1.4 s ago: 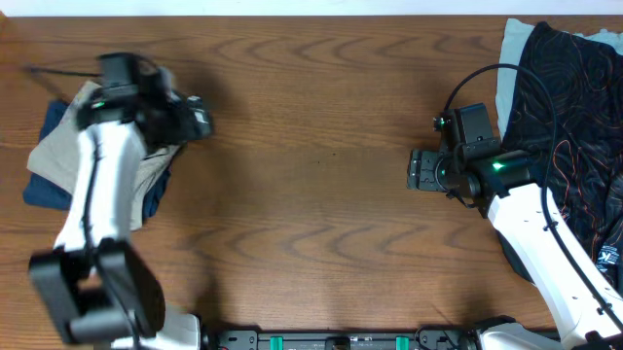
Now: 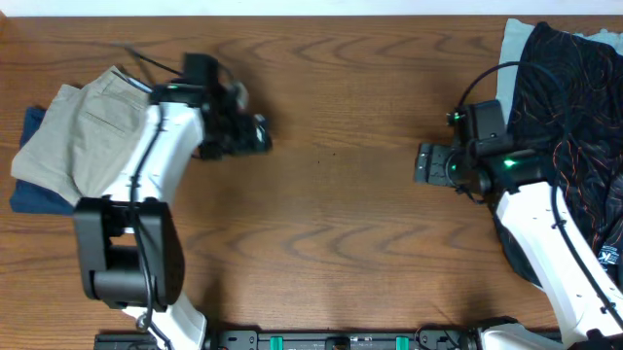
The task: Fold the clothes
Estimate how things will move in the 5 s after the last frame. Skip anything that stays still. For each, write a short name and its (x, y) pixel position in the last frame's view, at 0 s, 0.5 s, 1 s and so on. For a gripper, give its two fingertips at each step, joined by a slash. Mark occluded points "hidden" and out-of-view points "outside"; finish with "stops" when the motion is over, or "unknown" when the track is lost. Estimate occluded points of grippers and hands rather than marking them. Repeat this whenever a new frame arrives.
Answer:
robot's left gripper: (232, 151)/(272, 148) (220, 208)/(266, 207) (215, 196)/(267, 207) (192, 202)/(247, 213) (191, 202)/(247, 213) (192, 202)/(247, 213) (192, 202)/(247, 213) (192, 202)/(247, 213) (192, 202)/(247, 213) (164, 214)/(219, 213) (165, 211)/(215, 206)
robot's right gripper: (418, 162)/(460, 169) (428, 206)/(477, 219) (452, 192)/(504, 204) (461, 211)/(514, 223) (462, 216)/(515, 228) (460, 198)/(516, 197) (450, 195)/(505, 191) (447, 197)/(501, 192) stops

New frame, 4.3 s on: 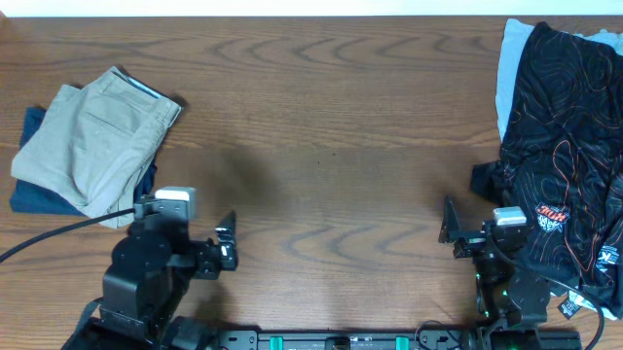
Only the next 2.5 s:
robot's left gripper: (179, 207)/(235, 213) (163, 220)/(215, 215) (167, 196)/(216, 193) (175, 198)/(224, 197) stops

